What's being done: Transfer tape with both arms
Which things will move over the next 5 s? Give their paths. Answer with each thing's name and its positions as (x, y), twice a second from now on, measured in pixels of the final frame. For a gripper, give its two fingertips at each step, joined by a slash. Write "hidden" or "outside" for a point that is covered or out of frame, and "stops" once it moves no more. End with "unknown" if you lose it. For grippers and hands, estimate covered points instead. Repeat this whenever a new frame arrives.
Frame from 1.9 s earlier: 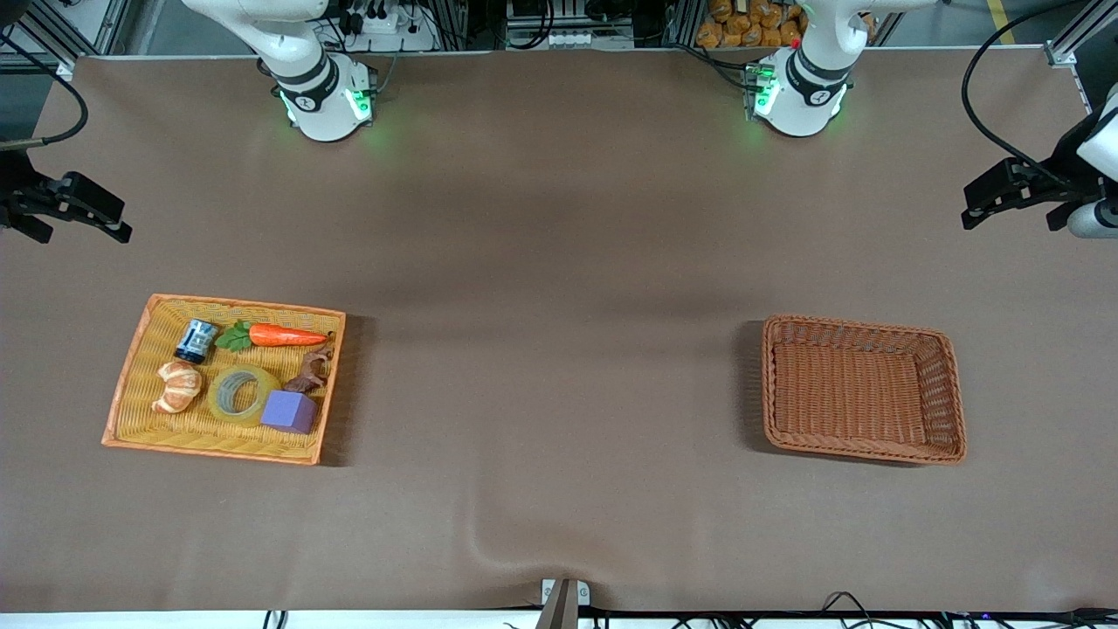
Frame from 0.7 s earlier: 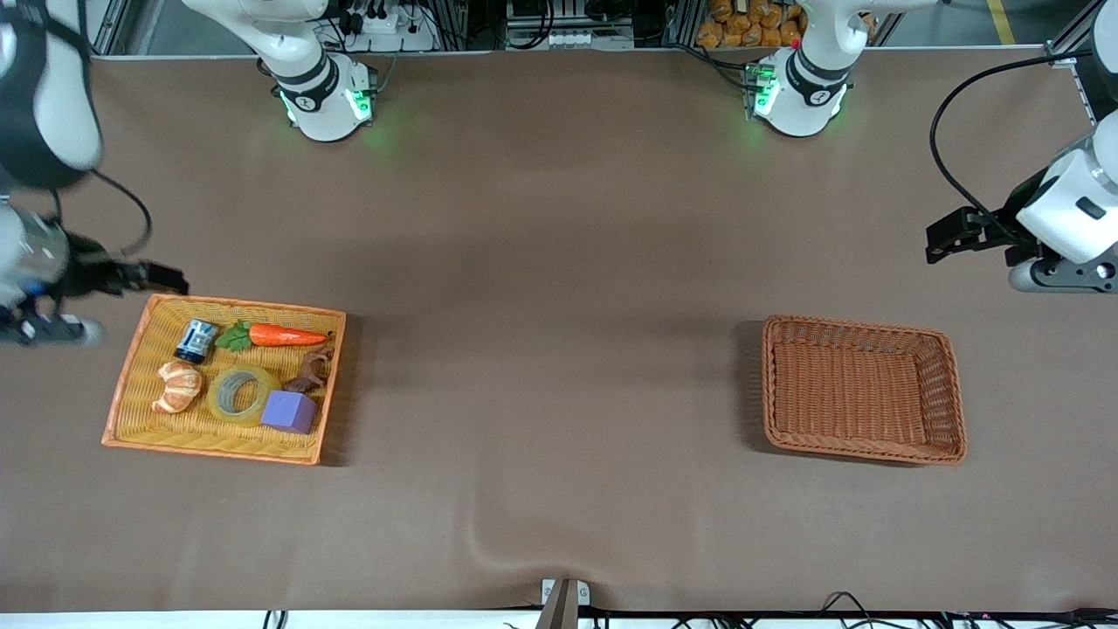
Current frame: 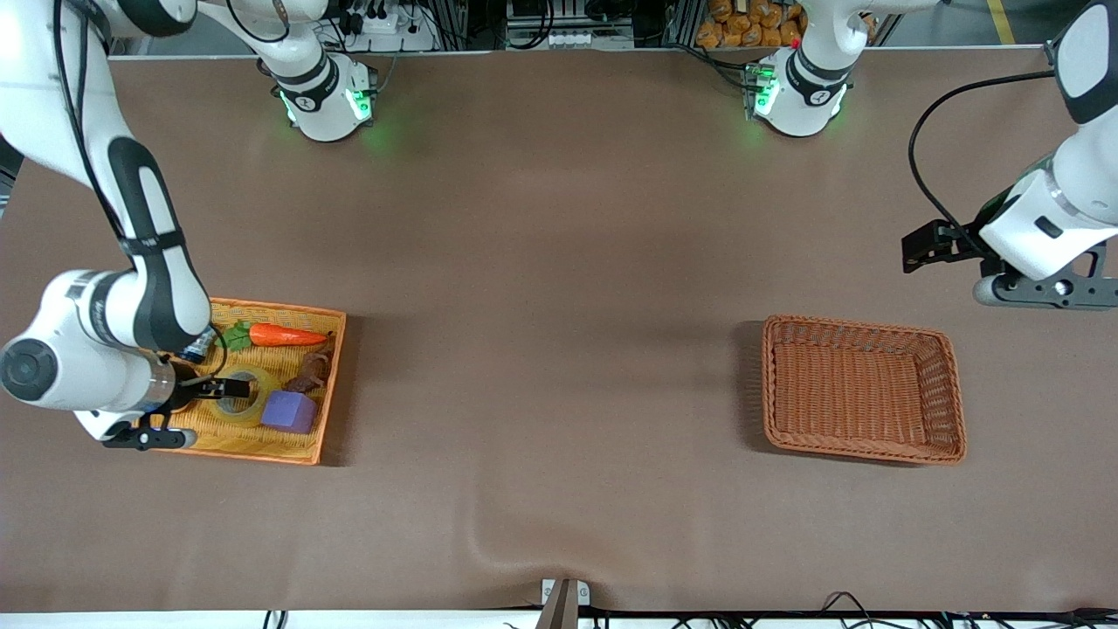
yellow tape roll: (243, 393) (243, 393) (244, 392) (239, 394) (237, 391) (290, 376) (391, 365) (492, 354) (537, 343) (562, 335) (562, 335)
robot's left gripper: (909, 267)/(979, 270) (900, 269)/(970, 273) (900, 269)/(970, 273) (899, 270)/(969, 274) (902, 272)/(973, 277) (926, 253)/(999, 258) (912, 253)/(985, 259) (899, 248)/(971, 256) (861, 257)/(930, 266) (766, 285)/(828, 289) (687, 311)/(743, 308)
robot's right gripper: (195, 391)/(243, 392) (197, 392)/(243, 393) (217, 391)/(239, 391) (218, 397)/(229, 396) (190, 396)/(202, 395) (252, 383)/(265, 380) (382, 356)/(394, 356) (466, 346)/(477, 348) (538, 318)/(548, 321) (530, 321)/(552, 329) (449, 334)/(496, 348)

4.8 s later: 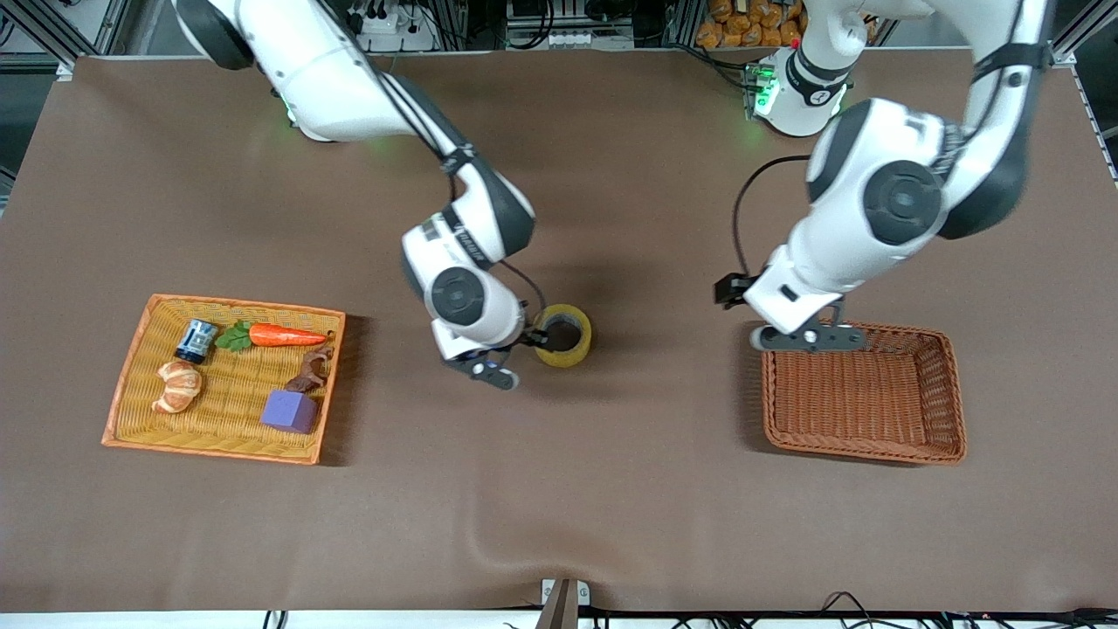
yellow tape roll: (562, 335) (562, 335) (562, 335) (563, 336) (641, 358) (719, 381) (798, 403) (834, 392) stops
robot's left gripper: (727, 303)/(785, 304) (625, 316)/(676, 310) (565, 336)/(612, 328) (561, 334)/(599, 330) (578, 334)/(588, 333) (635, 378)/(647, 376) (819, 403)/(832, 402) (858, 394)/(875, 395) (875, 409)/(932, 415) (936, 340)/(1010, 347) (962, 275)/(1043, 281)
robot's right gripper: (500, 325)/(541, 341) (347, 352)/(397, 359) (242, 328)/(299, 325) (149, 300)/(214, 295) (83, 268)/(153, 264) (76, 239)/(138, 248) (74, 235)/(136, 245) (72, 236)/(134, 245) stops

